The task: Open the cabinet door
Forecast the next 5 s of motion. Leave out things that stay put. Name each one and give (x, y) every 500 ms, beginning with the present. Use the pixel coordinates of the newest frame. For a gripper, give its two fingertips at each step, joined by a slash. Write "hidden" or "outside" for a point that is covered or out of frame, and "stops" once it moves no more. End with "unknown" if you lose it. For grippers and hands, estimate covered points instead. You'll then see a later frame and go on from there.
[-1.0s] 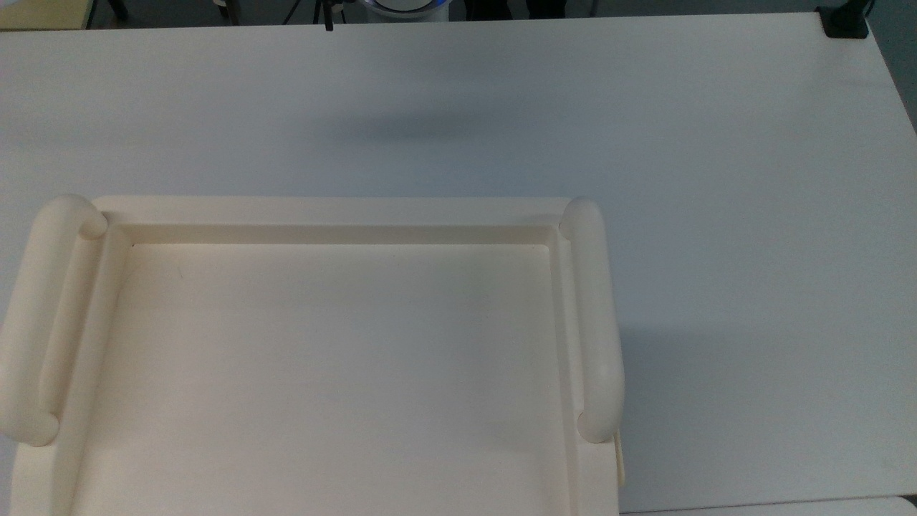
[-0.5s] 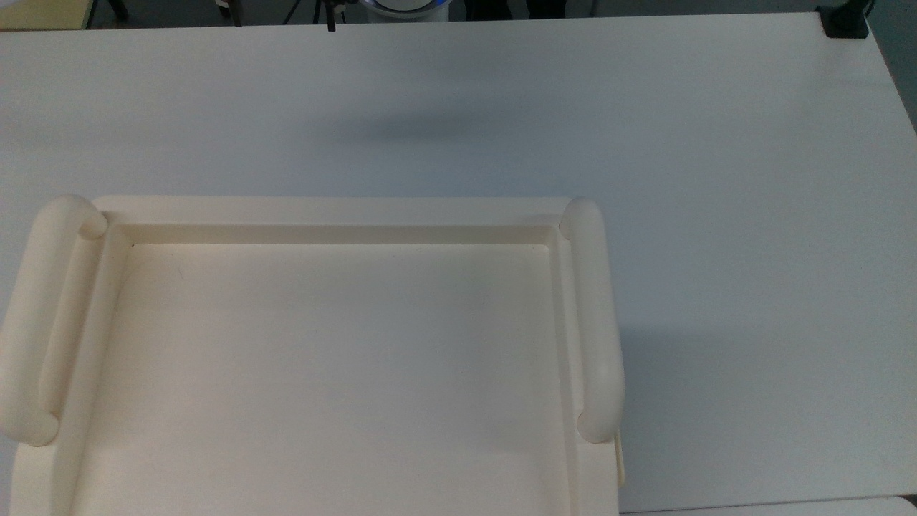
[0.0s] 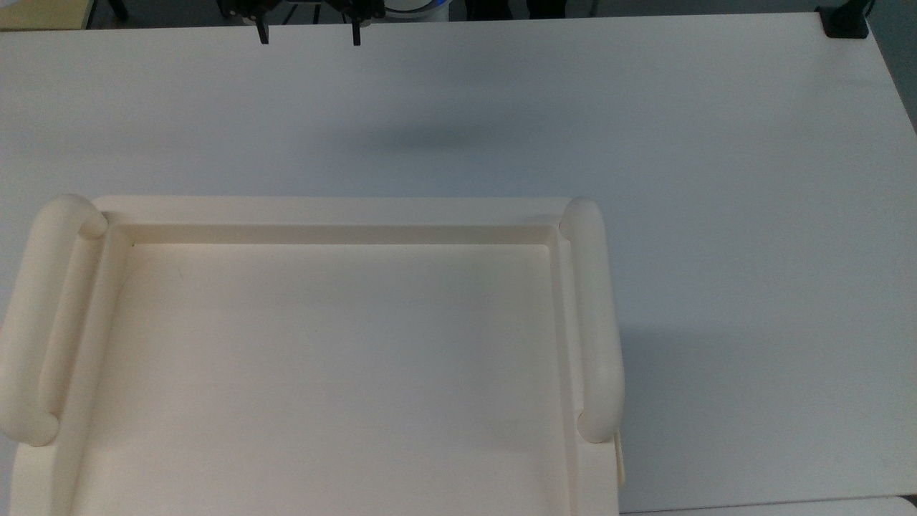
cream cabinet door: hidden hidden hidden hidden hidden hidden hidden hidden (352, 219) (346, 206) (340, 197)
gripper: (273, 40)/(356, 42) (329, 97)/(411, 94) (375, 127)/(465, 131) (382, 178)/(479, 187) (406, 228)/(506, 237) (434, 247)/(518, 253) (469, 262)/(504, 264) (484, 259)/(498, 260) (458, 192)/(499, 197) (420, 69)/(515, 82) (451, 113)/(561, 116)

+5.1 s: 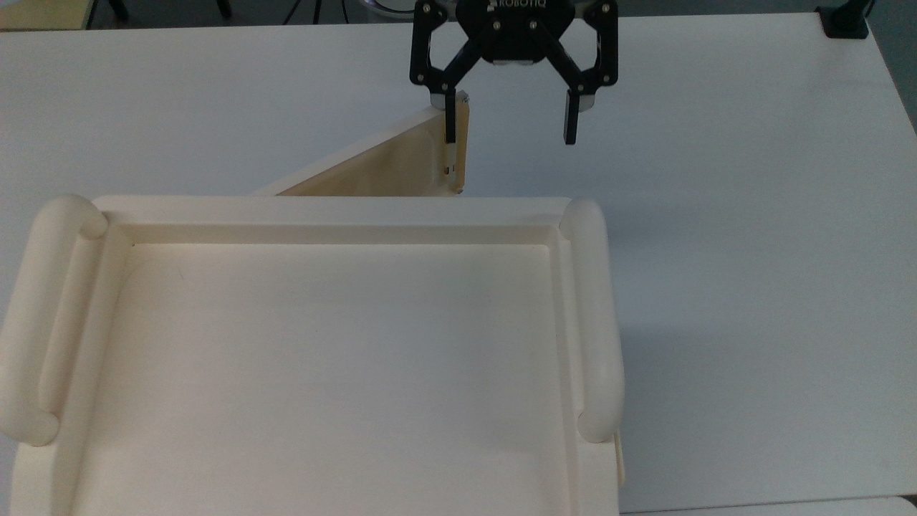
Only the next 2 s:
cream cabinet door: (340, 196) (312, 170) (207, 142) (191, 142) (207, 141)
gripper: (456, 141)/(564, 144) (402, 133)/(501, 141) (378, 90)/(469, 96) (343, 80)/(427, 90) (324, 55)/(404, 64)

